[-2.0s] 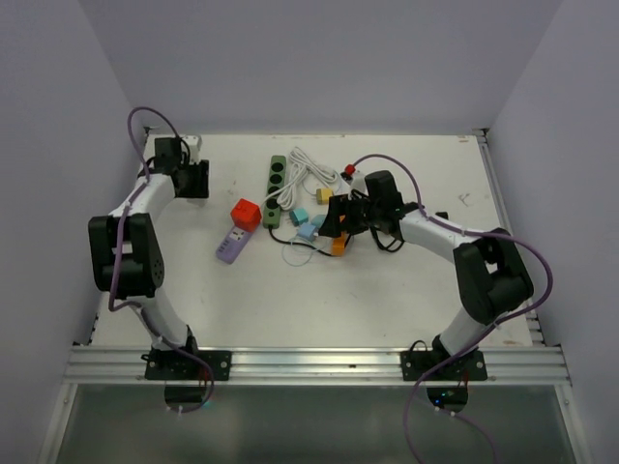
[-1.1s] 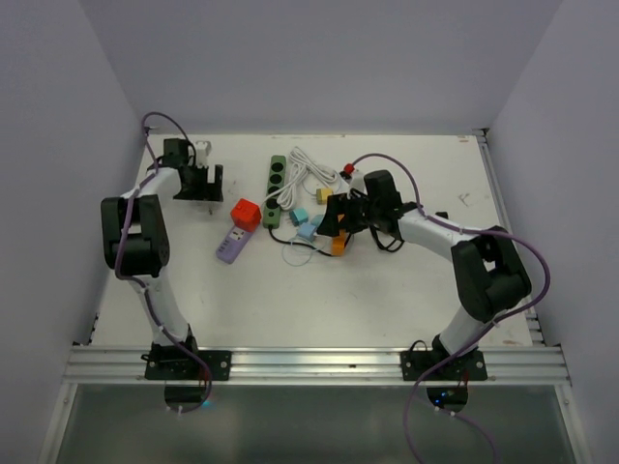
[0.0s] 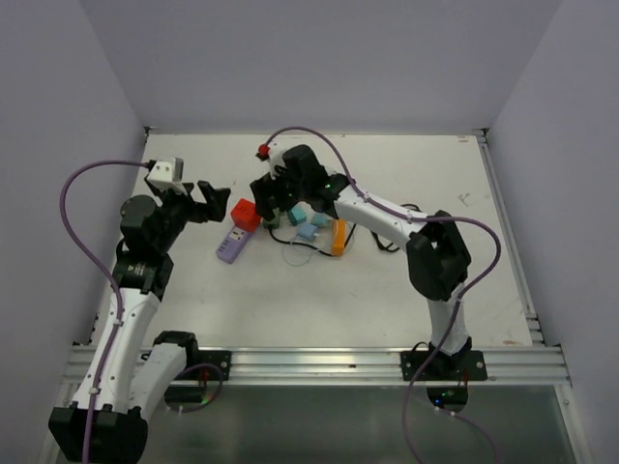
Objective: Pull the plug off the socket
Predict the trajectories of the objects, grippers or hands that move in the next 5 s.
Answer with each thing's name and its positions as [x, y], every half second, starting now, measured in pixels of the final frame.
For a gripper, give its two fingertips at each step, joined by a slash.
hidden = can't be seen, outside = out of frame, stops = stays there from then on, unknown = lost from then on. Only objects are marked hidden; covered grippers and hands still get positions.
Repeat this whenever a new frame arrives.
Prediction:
red cube plug: [246, 215] [246, 215] [246, 215] [257, 215] [284, 211] [301, 213] [308, 212] stops
purple power strip: [238, 239] [238, 239] [239, 239] [247, 239] [270, 233] [286, 235] [291, 233] [288, 230] stops
robot's left gripper: [194, 184]/[229, 189] [197, 183]/[231, 189] [199, 184]/[234, 190] [199, 186]/[232, 189] [223, 196]/[250, 199] [256, 231]/[275, 235] [272, 237]/[288, 240] [279, 244]/[287, 246] [279, 246]/[288, 248] [280, 251]/[287, 251] [279, 242]/[283, 241]
robot's right gripper: [256, 212]/[278, 194] [242, 224]/[260, 203] [241, 222]/[253, 207] [251, 226]/[264, 211] [282, 219]/[298, 205] [307, 211]/[325, 200] [303, 220]/[320, 208] [301, 219]/[318, 208] [301, 222]/[318, 210] [302, 230]/[318, 218] [302, 225]/[318, 213]

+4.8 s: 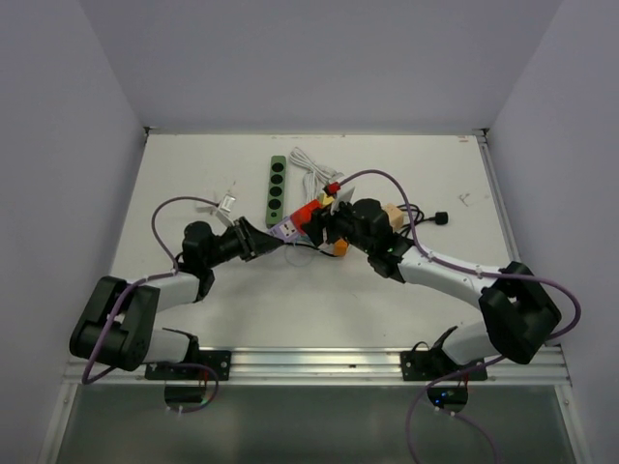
purple power strip: [287, 229] [286, 229] [286, 237] [282, 232] [282, 227] [285, 231] [282, 230] [283, 232] [283, 232] [281, 231] [273, 229]
robot's left gripper: [280, 242]/[283, 240] [277, 238]/[282, 237] [276, 246]/[280, 246] [272, 244]/[275, 242] [270, 238]/[275, 237] [272, 239]/[277, 238] [268, 239]/[274, 238] [270, 240]/[275, 240] [268, 239]/[273, 238] [265, 240]/[271, 239] [261, 241]/[267, 239]
robot's right gripper: [302, 224]/[319, 213] [301, 224]/[318, 213] [303, 235]/[320, 224] [298, 228]/[315, 218] [295, 231]/[314, 221] [303, 231]/[319, 224] [294, 232]/[313, 224] [302, 232]/[318, 227] [296, 230]/[315, 224] [297, 227]/[315, 223] [311, 215]/[330, 212]

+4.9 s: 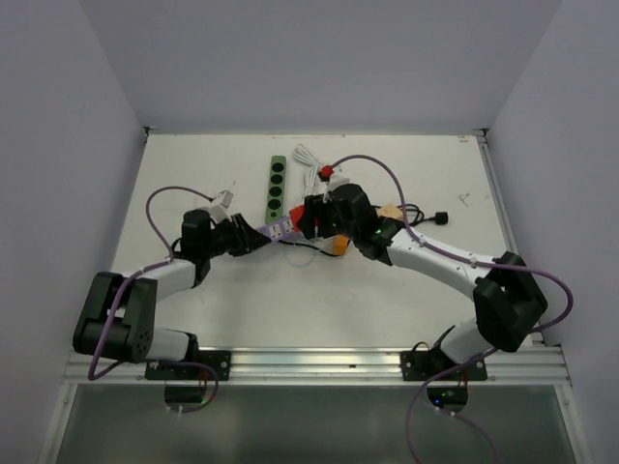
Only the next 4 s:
red cube plug: [305, 218] [349, 200] [362, 203] [362, 214] [362, 219] stops
purple power strip: [277, 230] [256, 225] [243, 234] [242, 233] [245, 240] [250, 254] stops
robot's left gripper: [263, 240]/[269, 239] [248, 238]/[253, 236] [235, 249]/[240, 246] [234, 246]/[239, 244] [234, 252]/[240, 248] [235, 266]/[246, 256] [229, 267]/[245, 255] [215, 190]/[239, 182] [227, 186]/[256, 192]
robot's right gripper: [299, 222]/[318, 217] [342, 202]/[360, 203] [353, 206]/[371, 208] [354, 220]/[372, 223] [353, 221]/[372, 224] [353, 221]/[372, 223] [350, 219]/[374, 222] [354, 198]/[385, 199] [382, 196]/[417, 198]

